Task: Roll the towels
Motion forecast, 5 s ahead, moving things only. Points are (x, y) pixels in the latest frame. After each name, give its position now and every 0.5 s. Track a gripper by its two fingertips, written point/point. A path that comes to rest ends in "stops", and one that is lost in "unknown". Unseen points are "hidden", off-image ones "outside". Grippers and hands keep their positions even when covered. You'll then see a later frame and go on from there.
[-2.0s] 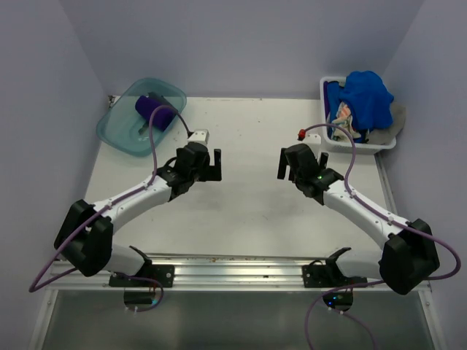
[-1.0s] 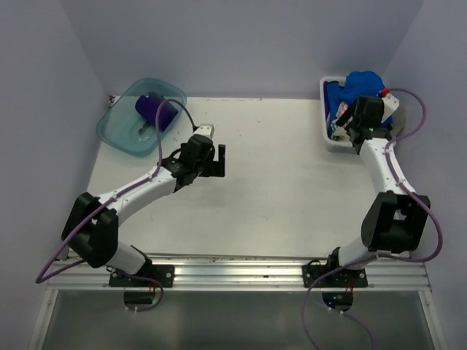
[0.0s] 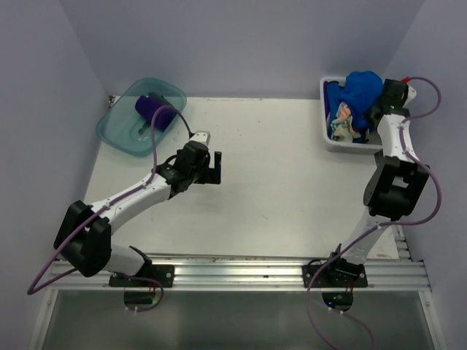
blue towel: (366, 98) (330, 115) (294, 131) (264, 151) (244, 175) (231, 190) (232, 188) (233, 181) (231, 178) stops
robot's left gripper: (195, 173)/(219, 175) (195, 169)/(219, 171) (184, 153)/(210, 153) (165, 145)/(190, 142) (184, 170)/(207, 169) (192, 183)/(207, 181) (201, 180)/(201, 180) (194, 174)/(194, 174) (193, 158)/(193, 158) (184, 156)/(184, 156) (184, 156)/(184, 156)
robot's right gripper: (370, 120)/(370, 120) (380, 97)/(380, 97) (337, 76)/(337, 76) (259, 112)/(260, 112) (247, 161)/(262, 161) (218, 204)/(233, 198) (217, 210)/(222, 207) (238, 191)/(238, 191) (249, 180)/(250, 179) (248, 197)/(257, 194) (243, 192)/(251, 190)

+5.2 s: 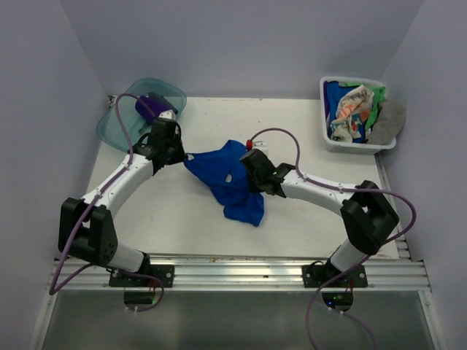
blue towel: (231, 179) (242, 141) (238, 131) (239, 144) (239, 157) (239, 160) (239, 160) (244, 153) (247, 161) (244, 181) (245, 181)
robot's left gripper: (184, 156)/(184, 156) (188, 96)/(188, 96) (159, 131)/(159, 131) (153, 178)/(169, 171) (158, 195)/(171, 187) (165, 188)/(165, 188) (164, 188)/(164, 188) (163, 157)/(163, 157) (144, 176)/(144, 176) (144, 206)/(157, 195) (143, 209)/(159, 197)
robot's right gripper: (253, 185)/(253, 185) (287, 95)/(287, 95) (308, 146)/(311, 147) (308, 169)/(329, 174) (292, 186)/(311, 191) (297, 192)/(317, 201) (302, 203)/(312, 210) (324, 161)/(324, 161) (333, 184)/(336, 187) (325, 202)/(338, 213) (322, 205)/(334, 215)

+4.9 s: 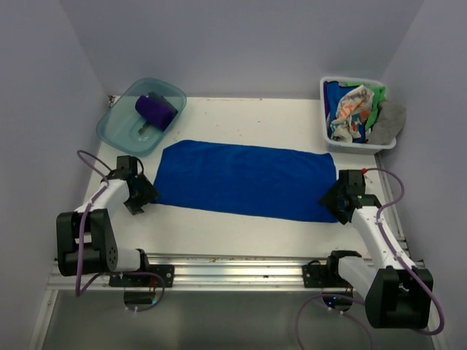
blue towel: (244, 181) (245, 181) (245, 181) (245, 180) (245, 159) (246, 151) (246, 176) (238, 196) (236, 195) (235, 185) (235, 186)
robot's left gripper: (143, 210)/(157, 199) (157, 193)/(157, 193) (156, 193)/(156, 193) (157, 192)/(157, 192) (142, 121)/(142, 121) (121, 106)/(121, 106) (90, 122)/(90, 122) (130, 169)/(130, 169) (146, 151)/(146, 151) (144, 158)/(144, 158) (146, 186)/(146, 186)
robot's right gripper: (322, 204)/(334, 215) (326, 209)/(338, 222) (328, 212)/(337, 223) (331, 214)/(331, 214) (355, 148)/(355, 148) (377, 140)/(377, 140) (398, 162)/(398, 162) (347, 183)/(347, 183) (327, 154)/(327, 154) (325, 156)/(325, 156) (330, 180)/(330, 180)

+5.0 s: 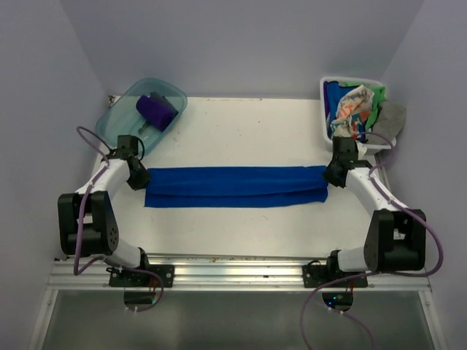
robot's left gripper: (146, 186)/(146, 186) (145, 186)/(145, 186) (143, 188)/(143, 188) (142, 191)/(142, 191) (141, 195)/(141, 195) (142, 199)/(142, 199) (140, 190)/(148, 186) (158, 181)/(166, 177) (159, 187)/(167, 183) (154, 185)/(163, 180) (148, 187)/(158, 182)
robot's right gripper: (330, 180)/(330, 180) (329, 191)/(329, 191) (329, 191)/(329, 191) (331, 192)/(331, 192) (331, 194)/(331, 194) (330, 197)/(330, 197) (324, 190)/(335, 196) (318, 176)/(321, 177) (320, 177)/(321, 177) (323, 172)/(334, 179) (324, 188)/(333, 194)

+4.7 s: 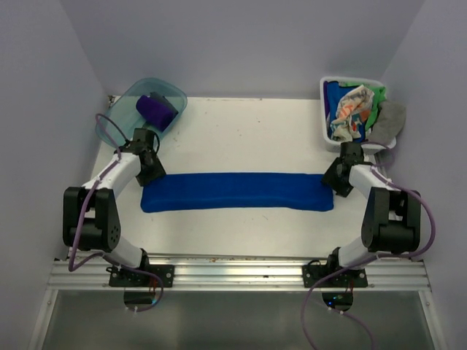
blue towel: (237, 191) (238, 192) (255, 193) (263, 193) (249, 192) (237, 192) (229, 193) (226, 193) (222, 194) (217, 196) (215, 196)
robot's left gripper: (150, 183)/(161, 178) (148, 192)/(158, 187) (166, 194)/(176, 190) (188, 193)/(199, 191) (164, 192)/(175, 188) (169, 198)/(178, 194) stops
robot's right gripper: (324, 185)/(336, 193) (329, 191)/(329, 191) (345, 184)/(345, 184) (337, 164)/(337, 164) (290, 163)/(290, 163) (235, 165)/(235, 165) (205, 169)/(205, 169) (198, 173)/(198, 173) (195, 179)/(195, 179) (186, 182)/(186, 182) (182, 183)/(182, 183)

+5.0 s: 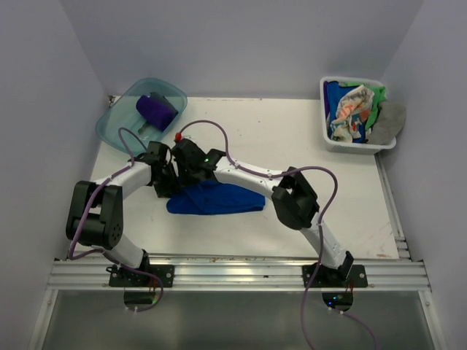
blue towel: (215, 196) (216, 195) (217, 195) (217, 195) (217, 194) (220, 193) (218, 192) (217, 193) (223, 193) (232, 190) (230, 192)
robot's left gripper: (171, 196)/(180, 192) (163, 197)/(173, 193) (173, 192)/(185, 188) (179, 194)/(185, 193) (183, 193)/(183, 193) (185, 185)/(185, 185) (180, 190)/(180, 190) (179, 191)/(179, 191) (183, 192)/(183, 192) (191, 185)/(191, 185) (183, 194)/(190, 192)
robot's right gripper: (182, 184)/(183, 184) (197, 180)/(208, 177) (239, 170)/(248, 171) (245, 172)/(256, 172) (256, 179)/(266, 181) (266, 182)/(266, 182) (262, 180)/(272, 182) (261, 183)/(268, 184) (269, 183)/(269, 183) (280, 180)/(280, 180) (279, 180)/(285, 181)

